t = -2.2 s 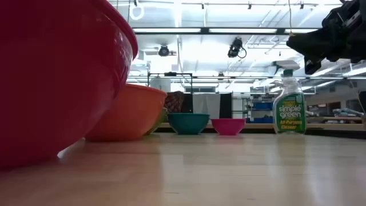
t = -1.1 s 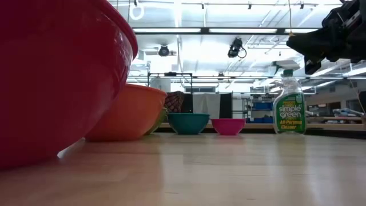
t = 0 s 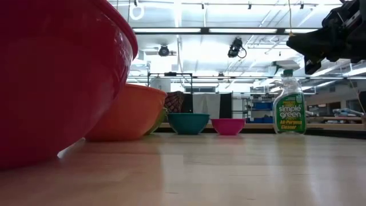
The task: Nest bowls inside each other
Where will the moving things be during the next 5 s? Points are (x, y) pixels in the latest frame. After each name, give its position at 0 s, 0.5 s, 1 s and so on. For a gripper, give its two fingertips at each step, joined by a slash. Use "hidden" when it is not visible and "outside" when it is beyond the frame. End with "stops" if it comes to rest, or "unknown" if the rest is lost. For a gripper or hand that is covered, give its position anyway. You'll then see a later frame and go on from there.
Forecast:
large red bowl: (40, 77) (40, 77) (40, 77) (40, 77) (40, 77) (39, 76) (37, 74) (35, 72) (34, 71) (33, 71) (37, 69)
orange bowl: (115, 110) (115, 110) (115, 110) (115, 110) (115, 110) (117, 109) (121, 107) (125, 106) (139, 72) (164, 35) (193, 15)
right gripper: (287, 43)/(288, 40) (282, 25)/(283, 20) (235, 13)/(234, 7) (192, 10)/(191, 4) (170, 46)/(165, 40) (164, 76)/(160, 71) (161, 89)/(161, 86) (159, 102)/(162, 100) (170, 80)/(173, 80) (190, 50)/(193, 51) (211, 30)/(214, 30)

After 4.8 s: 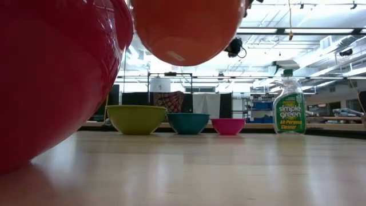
large red bowl: (34, 71) (41, 66) (57, 69) (71, 79) (71, 79) (71, 79) (77, 78) (84, 76) (87, 76) stops
orange bowl: (189, 18) (198, 10) (201, 9) (195, 7) (159, 5) (103, 32) hidden hidden hidden hidden hidden
right gripper: (209, 33)/(211, 33) (216, 25)/(218, 26) (218, 24)/(220, 25) (212, 24)/(214, 24) (182, 27)/(184, 28) (147, 55)/(149, 56) (143, 65)/(142, 63) (146, 70)/(141, 65) (153, 71)/(147, 67) (163, 70)/(157, 68) (158, 101)/(152, 98)
left gripper: outside outside outside (81, 81)/(85, 79) (74, 73)/(81, 69) outside outside outside outside outside outside

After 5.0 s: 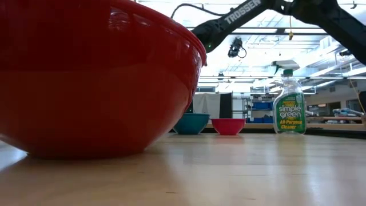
teal bowl: (188, 123) (192, 123) (197, 123) stops
small pink bowl: (228, 126) (230, 126) (236, 126) stops
right gripper: (158, 101)/(152, 98) (159, 118)/(154, 115) (153, 100)/(151, 99) (144, 54)/(142, 53) (146, 16)/(145, 16) (129, 42)/(127, 41) (121, 78)/(116, 75) (123, 42)/(117, 39) (172, 71)/(167, 69) (192, 91)/(189, 90) (202, 111)/(199, 107)

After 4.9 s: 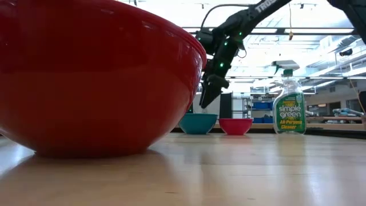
teal bowl: (197, 123) (196, 123) (190, 114) (167, 68) (140, 18) (129, 8) hidden hidden hidden hidden hidden
right gripper: (203, 109)/(200, 105) (198, 123)/(196, 119) (192, 116)/(191, 113) (171, 71)/(171, 69) (145, 24)/(145, 23) (127, 37)/(129, 36) (128, 71)/(132, 70) (153, 67)/(156, 68) (180, 72)/(181, 74) (209, 92)/(208, 92) (238, 111)/(235, 110)

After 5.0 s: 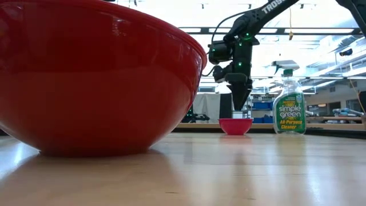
small pink bowl: (236, 126) (236, 126) (235, 126) (202, 89) (170, 51) (137, 14) hidden hidden hidden hidden hidden
right gripper: (238, 111)/(235, 110) (237, 127)/(235, 125) (236, 128)/(235, 126) (204, 90)/(204, 89) (172, 53)/(173, 53) (140, 16)/(141, 16) (138, 42)/(141, 42) (136, 68)/(140, 67) (147, 68)/(149, 63) (178, 27)/(174, 16) (209, 39)/(206, 28)

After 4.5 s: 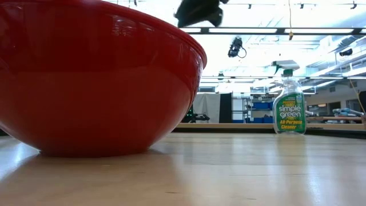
right gripper: (178, 27)/(174, 16) (209, 39)/(206, 28) (240, 51)/(238, 41) (272, 63)/(271, 53) (274, 66)/(279, 59) (281, 70)/(281, 67) stops

